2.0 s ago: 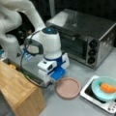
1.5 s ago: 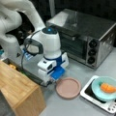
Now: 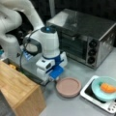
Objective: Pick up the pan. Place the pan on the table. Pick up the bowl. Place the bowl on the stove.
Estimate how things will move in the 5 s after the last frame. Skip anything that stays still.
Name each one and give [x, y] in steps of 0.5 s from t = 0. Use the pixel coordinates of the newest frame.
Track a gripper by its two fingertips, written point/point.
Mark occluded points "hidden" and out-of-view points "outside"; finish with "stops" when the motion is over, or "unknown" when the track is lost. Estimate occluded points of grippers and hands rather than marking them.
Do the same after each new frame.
pink pan with white handle: [67, 87] [66, 83] [65, 80] [67, 79] [69, 77] [71, 75] [72, 73] [71, 72] [64, 81] [64, 93] [68, 105]
gripper: [54, 79]/[56, 77] [52, 76]/[54, 75] [50, 73]/[52, 71] [51, 72]/[54, 70] [53, 69]/[56, 67] [54, 66]/[56, 64] [54, 63]/[57, 61] [54, 62]/[57, 60] [44, 69]/[47, 67] [43, 80]/[47, 77] [46, 90]/[50, 87]

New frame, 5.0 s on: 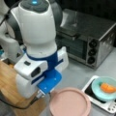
pink pan with white handle: [68, 105] [71, 114] hidden hidden hidden hidden hidden hidden hidden hidden [64, 114]
gripper: [46, 90]/[50, 87] [50, 104]/[53, 101] [53, 113]/[57, 110] outside outside outside outside outside/[65, 114] outside/[68, 111] outside/[67, 109] [51, 114]/[65, 103]

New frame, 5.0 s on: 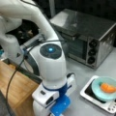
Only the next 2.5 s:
gripper: [51, 114]/[65, 103] [50, 104]/[63, 92] [49, 92]/[63, 81] [53, 80]/[66, 70] [58, 69]/[72, 60] [56, 65]/[70, 57]

